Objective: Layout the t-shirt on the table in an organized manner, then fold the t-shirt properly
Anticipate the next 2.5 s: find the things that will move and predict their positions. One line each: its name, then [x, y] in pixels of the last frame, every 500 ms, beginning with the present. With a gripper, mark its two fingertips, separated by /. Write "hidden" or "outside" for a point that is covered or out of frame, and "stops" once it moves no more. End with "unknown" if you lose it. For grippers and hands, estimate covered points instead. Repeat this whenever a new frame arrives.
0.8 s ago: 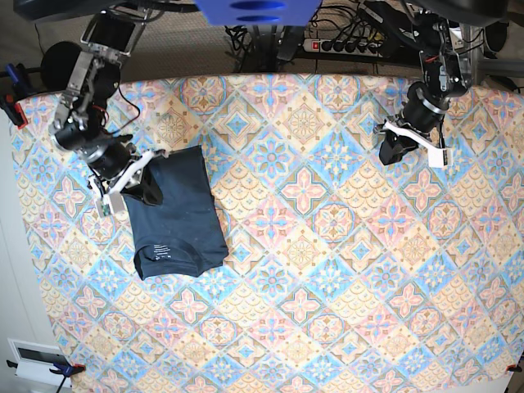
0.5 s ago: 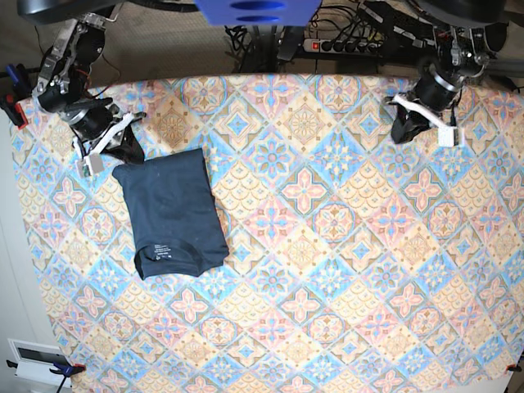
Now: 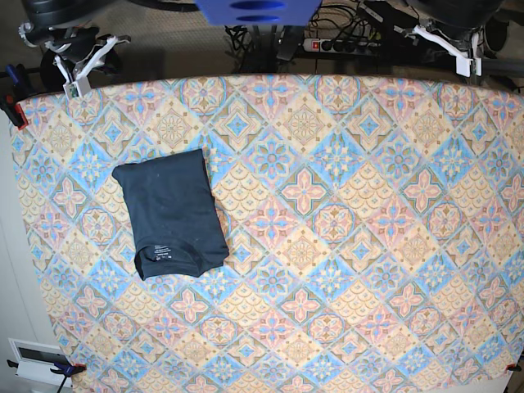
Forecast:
robot's left gripper: [419, 65]/[418, 65] [407, 39]/[406, 40] [364, 26]/[363, 26] [338, 18]/[337, 18] [319, 30]/[318, 30] [301, 46]/[300, 46]
robot's right gripper: [120, 69]/[120, 69] [132, 19]/[132, 19] [155, 30]/[155, 30] [166, 16]/[166, 16] [205, 18]/[205, 18] [179, 18]/[179, 18]

